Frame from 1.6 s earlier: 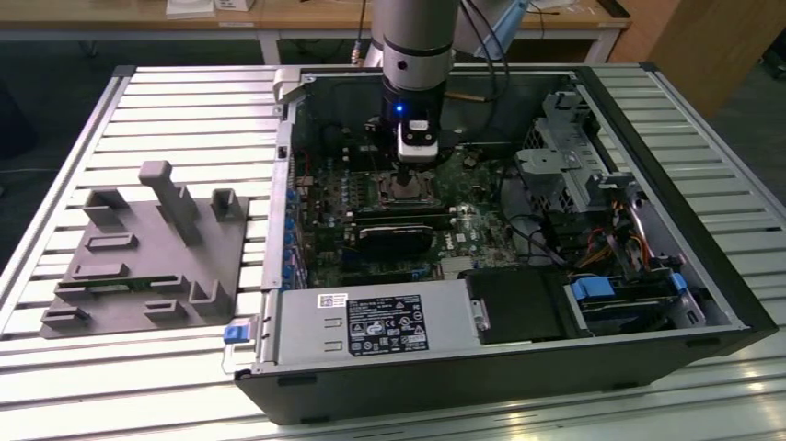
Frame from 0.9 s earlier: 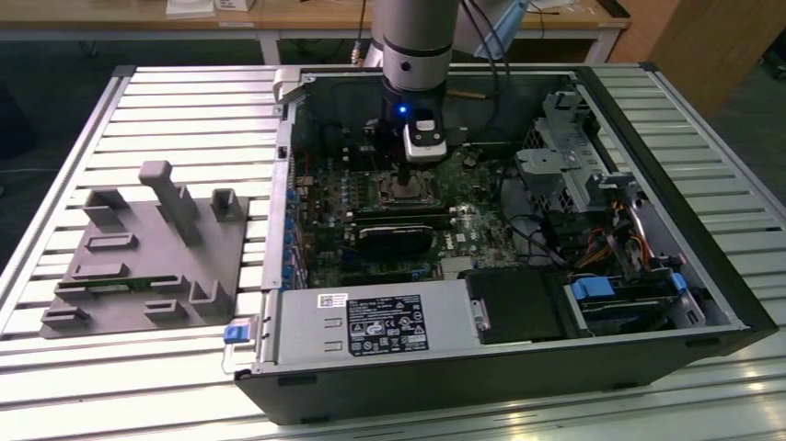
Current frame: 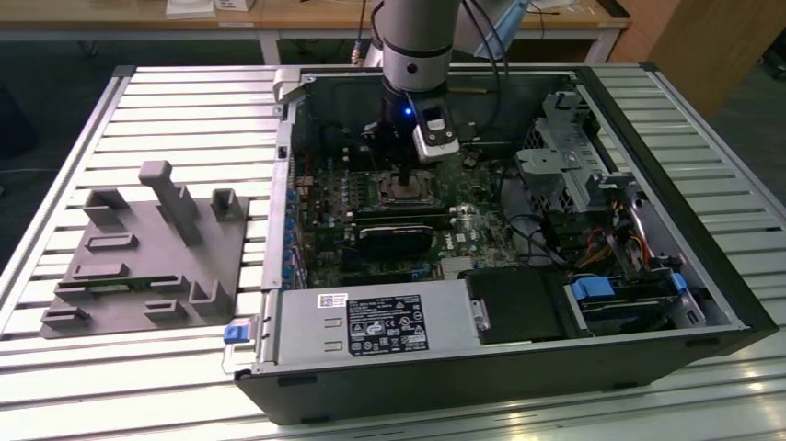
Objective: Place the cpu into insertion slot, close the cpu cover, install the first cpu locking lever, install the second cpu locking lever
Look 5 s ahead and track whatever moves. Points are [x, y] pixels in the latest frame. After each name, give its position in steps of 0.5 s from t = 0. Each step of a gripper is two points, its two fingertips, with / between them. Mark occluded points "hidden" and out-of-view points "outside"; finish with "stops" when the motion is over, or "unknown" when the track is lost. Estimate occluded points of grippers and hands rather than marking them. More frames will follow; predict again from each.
gripper: [406, 190]/[406, 190] [406, 190]/[406, 190] [406, 190]/[405, 190] [406, 190]/[405, 190] [406, 190]/[405, 190] [404, 191]/[404, 191] [404, 192]/[404, 192] [400, 192]/[400, 193] [396, 193]/[395, 193] stops

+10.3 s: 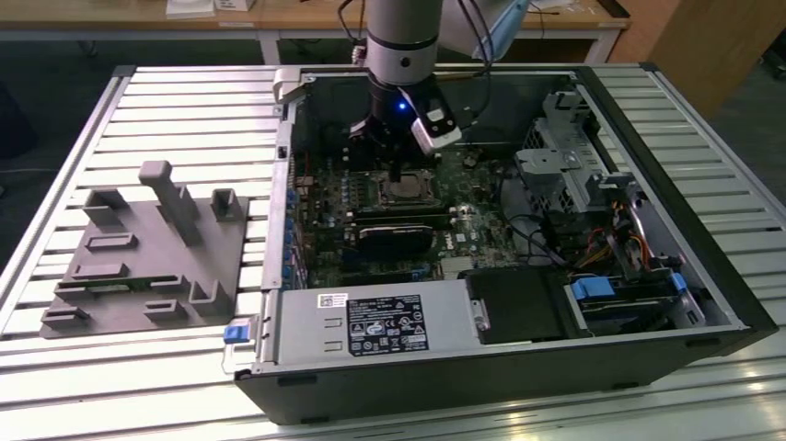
gripper: [396, 186]/[395, 186] [405, 185]/[405, 185] [409, 185]/[409, 185] [410, 183]/[409, 183] [410, 178]/[410, 178] [410, 174]/[410, 174] [410, 174]/[410, 174] [410, 174]/[410, 174] [409, 175]/[409, 175] [406, 175]/[405, 175] [400, 175]/[400, 175]

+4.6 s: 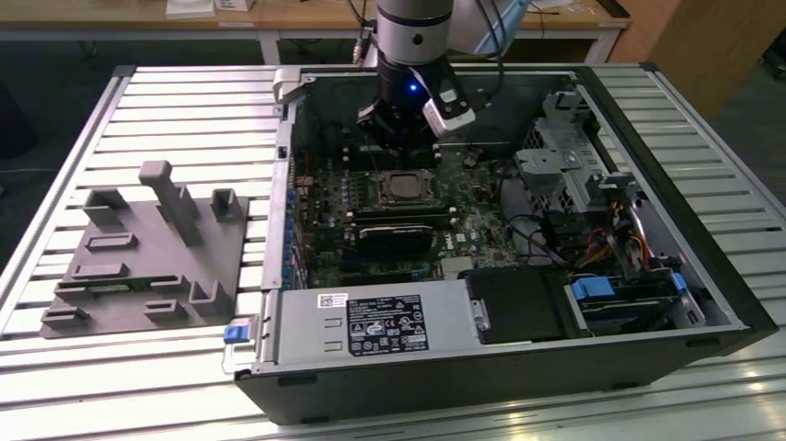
gripper: [405, 175]/[404, 175] [399, 175]/[399, 175] [392, 176]/[392, 176] [385, 176]/[384, 176] [377, 177]/[377, 177] [370, 177]/[370, 177] [368, 171]/[367, 171] [364, 167]/[364, 167] [361, 162]/[361, 162] stops

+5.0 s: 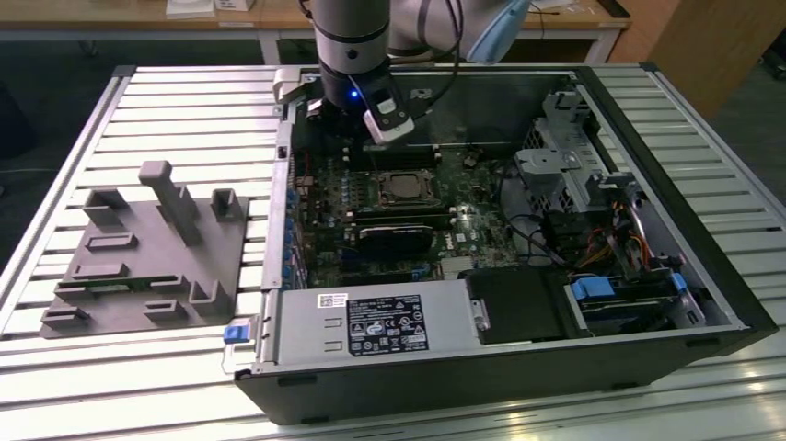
metal cpu locking lever: [373, 160] [377, 159] [380, 157] [399, 162] stops
gripper: [361, 160]/[361, 160] [366, 160]/[366, 160] [376, 159]/[375, 159] [389, 158]/[388, 158] [400, 158]/[400, 158] [403, 157]/[403, 157] [403, 158]/[403, 158] [405, 160]/[404, 160] [407, 162]/[406, 162] stops

